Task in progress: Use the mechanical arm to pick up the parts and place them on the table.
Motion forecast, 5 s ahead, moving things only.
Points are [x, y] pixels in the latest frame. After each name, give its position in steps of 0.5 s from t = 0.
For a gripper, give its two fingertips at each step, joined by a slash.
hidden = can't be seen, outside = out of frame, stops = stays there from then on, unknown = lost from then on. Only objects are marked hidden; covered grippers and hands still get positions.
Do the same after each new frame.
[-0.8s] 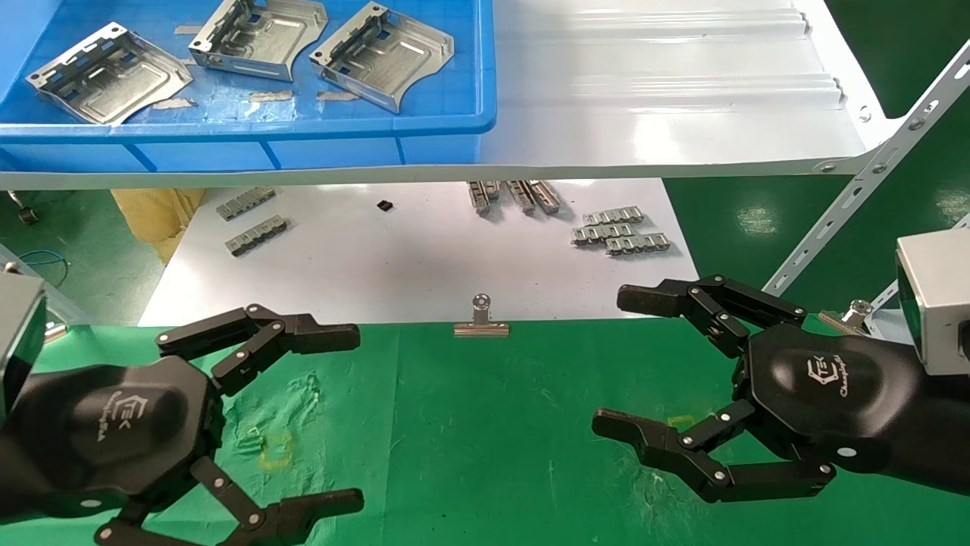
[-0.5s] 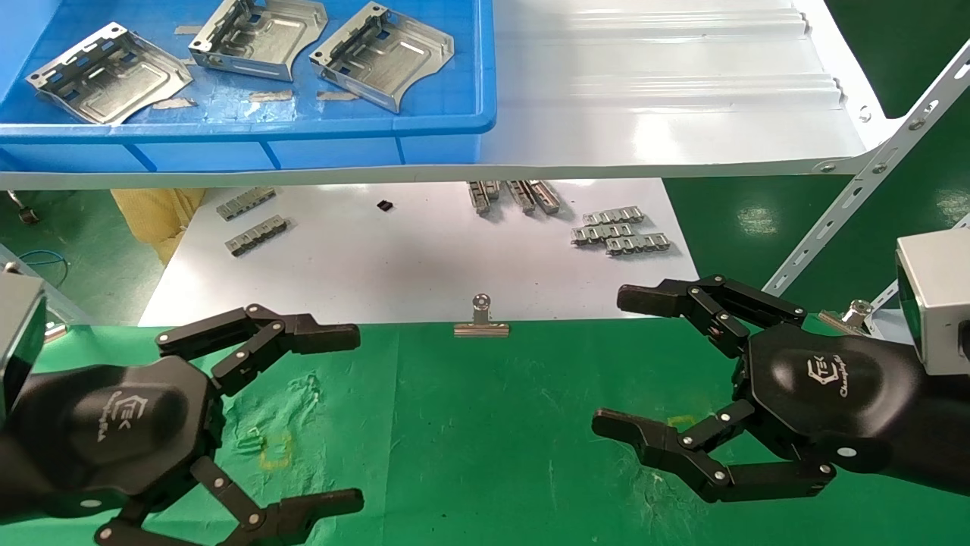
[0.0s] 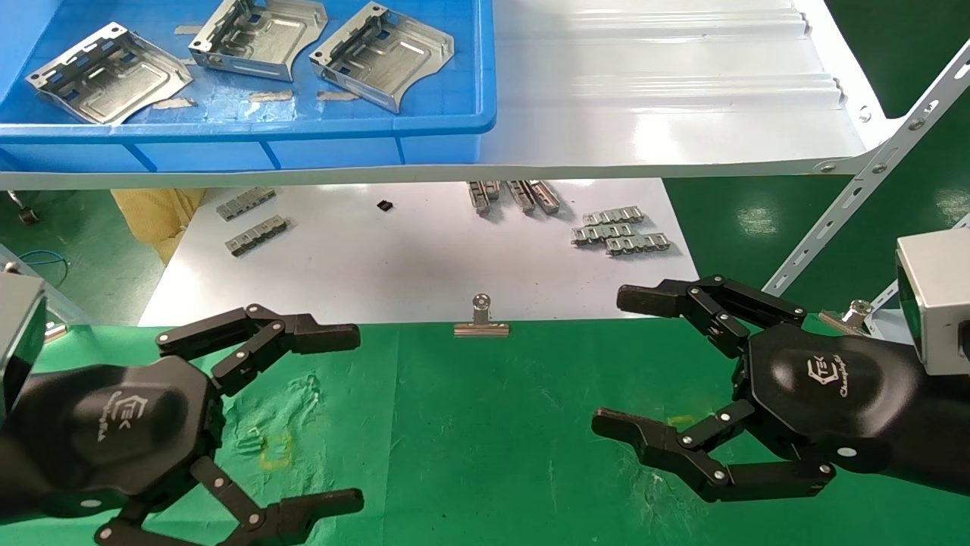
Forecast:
silver stamped metal bracket: [382, 56] [382, 56] [382, 56] [382, 56] [382, 56] [382, 56] [379, 54] [368, 41] [340, 20] [334, 164] [287, 371]
left gripper: [359, 335]/[362, 499] [353, 214]/[382, 334] [341, 135]/[380, 229] [330, 55]/[377, 125] [329, 12]/[376, 61] [343, 23]/[376, 57] [351, 23]/[373, 42] [346, 13]/[360, 19] [326, 0]/[341, 3] [355, 88]/[368, 102] [313, 300]/[319, 322]
right gripper: [618, 297]/[593, 422] [606, 305]/[584, 406] [598, 319]/[582, 386] [589, 334]/[581, 366] [584, 343]/[580, 353] stops

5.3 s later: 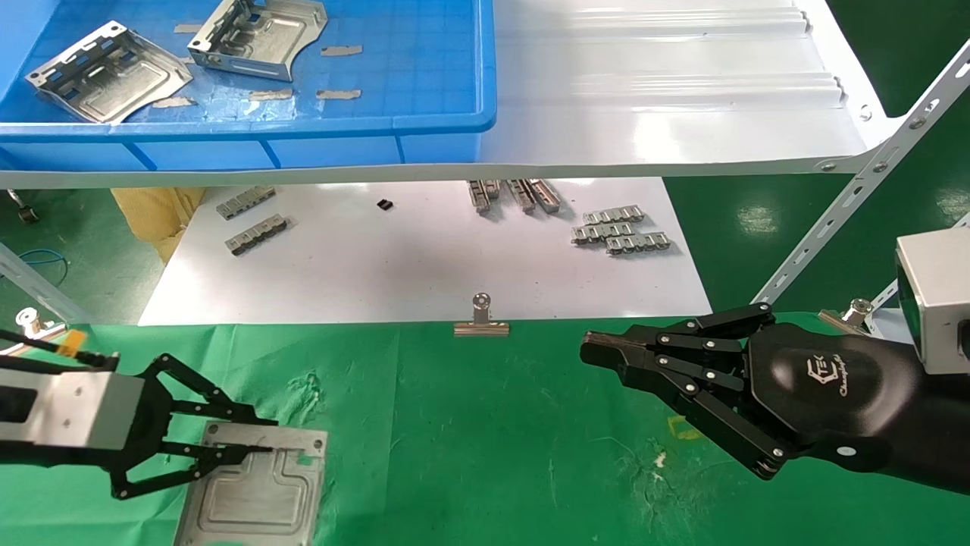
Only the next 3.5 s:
silver stamped metal bracket: [255, 490] [264, 477] [270, 469] stops
left gripper: [279, 423]/[274, 449] [283, 416]/[279, 439] [285, 402]/[282, 430] [285, 379]/[282, 423] [319, 341]/[317, 429] [336, 331]/[335, 452] [348, 331]/[349, 466] [359, 332]/[364, 481]
right gripper: [584, 343]/[580, 353] [584, 343]/[580, 353] [584, 343]/[580, 353] [584, 343]/[580, 353] [585, 338]/[579, 359] [588, 326]/[576, 372] [602, 312]/[584, 396] [617, 297]/[593, 420]

